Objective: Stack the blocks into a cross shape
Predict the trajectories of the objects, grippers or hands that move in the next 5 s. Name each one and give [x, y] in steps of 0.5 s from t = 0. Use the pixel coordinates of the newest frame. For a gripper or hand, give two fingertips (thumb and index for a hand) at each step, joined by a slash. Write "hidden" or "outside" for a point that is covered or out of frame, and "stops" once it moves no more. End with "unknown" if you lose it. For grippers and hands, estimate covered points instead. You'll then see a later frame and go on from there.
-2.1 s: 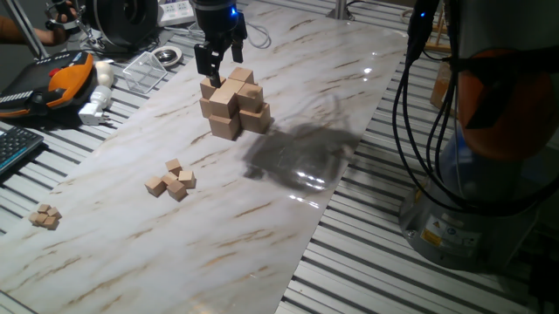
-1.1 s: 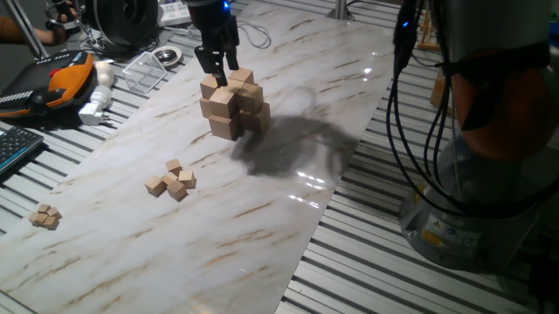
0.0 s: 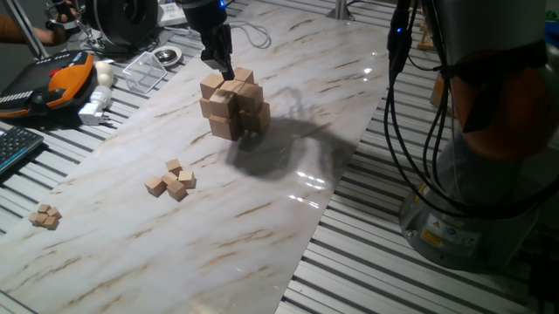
human hand: [63, 9]/[73, 15] [63, 8]/[73, 14] [64, 8]/[74, 13] [60, 6]/[71, 10] [55, 3]/[67, 4] outside outside outside outside [15, 4]/[26, 8] [27, 8]/[38, 12]
gripper: [229, 77]/[229, 77] [229, 77]/[229, 77] [229, 77]/[229, 77] [229, 77]/[229, 77] [228, 77]/[228, 77] [229, 77]/[229, 77] [223, 83]/[223, 83] [200, 110]/[200, 110] [185, 139]/[185, 139] [174, 158]/[177, 153] [179, 166]/[185, 150]

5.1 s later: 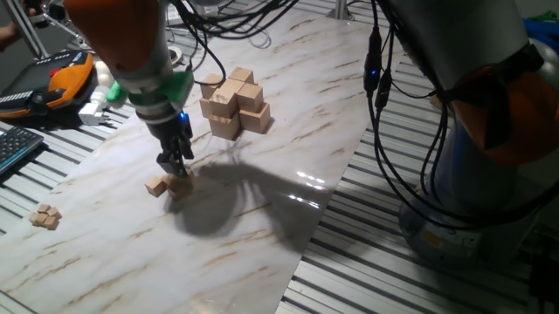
medium wooden cube: [187, 179] [187, 179] [187, 179] [187, 179] [187, 179] [187, 179] [187, 178] [187, 178] [186, 172] [188, 148] [195, 119]
gripper: [180, 169]/[186, 153] [184, 178]/[189, 162] [183, 180]/[188, 164] [185, 182]/[189, 166] [185, 183]/[190, 167] [186, 181]/[191, 165] [187, 182]/[192, 166] [187, 180]/[189, 170] [184, 177]/[187, 168] [186, 153]/[190, 144] [192, 122]/[198, 114]

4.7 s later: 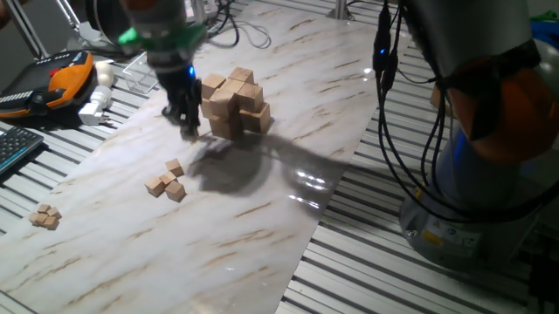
medium wooden cube: [190, 134] [198, 108] [204, 90] [200, 93] [199, 85] [214, 71] [219, 72] [224, 74] [228, 77] [230, 80] [231, 82]
gripper: [187, 139]/[192, 132] [198, 109]/[203, 101] [203, 87]/[209, 79] [199, 90]/[206, 83] [199, 82]/[205, 75] [211, 71]/[217, 64] [222, 64]/[227, 58] [225, 70]/[230, 64] [227, 79]/[232, 72] stops

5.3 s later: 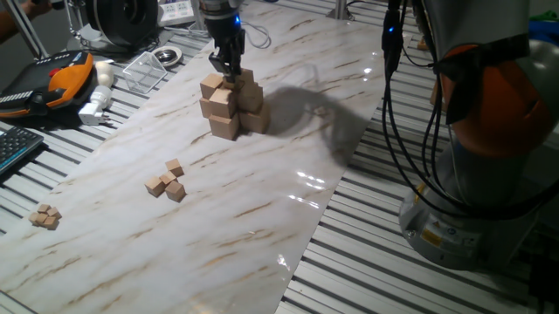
gripper: [230, 80]/[236, 74] [230, 81]/[235, 75] [230, 82]/[235, 75] [228, 82]/[235, 73] [220, 80]/[230, 69] [206, 79]/[218, 67] [199, 97]/[212, 86] [191, 109]/[204, 97] [191, 109]/[204, 97] [187, 115]/[200, 103] [174, 145]/[188, 132]

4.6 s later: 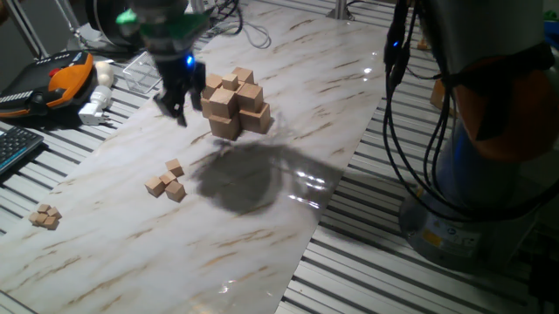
medium wooden cube: [176, 191] [176, 191] [176, 191] [176, 191] [176, 191] [176, 191] [176, 191] [176, 191] [180, 175] [187, 154] [197, 127]
human hand: outside outside [14, 3]/[24, 6] [18, 6]/[29, 10] [22, 7]/[32, 13] [24, 8]/[35, 14] [25, 9]/[36, 14] [25, 9]/[35, 14] outside outside outside
gripper: [184, 121]/[197, 108] [173, 150]/[186, 136] [160, 177]/[176, 163] [161, 186]/[176, 171] [164, 190]/[178, 175] [167, 196]/[181, 181] [168, 196]/[181, 181] [170, 193]/[178, 184] [171, 185]/[179, 176] [181, 162]/[188, 153] [191, 130]/[198, 122]

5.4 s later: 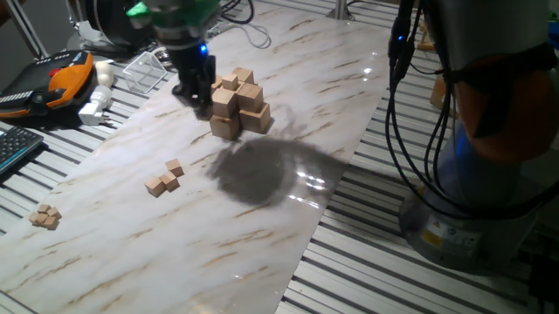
medium wooden cube: [204, 112] [218, 94] [224, 92] [222, 93] [222, 92] [230, 83] [238, 74] [240, 76] [241, 81] stops
gripper: [201, 112]/[208, 104] [216, 98]/[222, 90] [222, 96]/[227, 89] [220, 97]/[225, 89] [219, 97]/[226, 89] [227, 87]/[232, 78] [236, 72]/[240, 64] [239, 79]/[243, 71] [240, 83]/[244, 76] stops

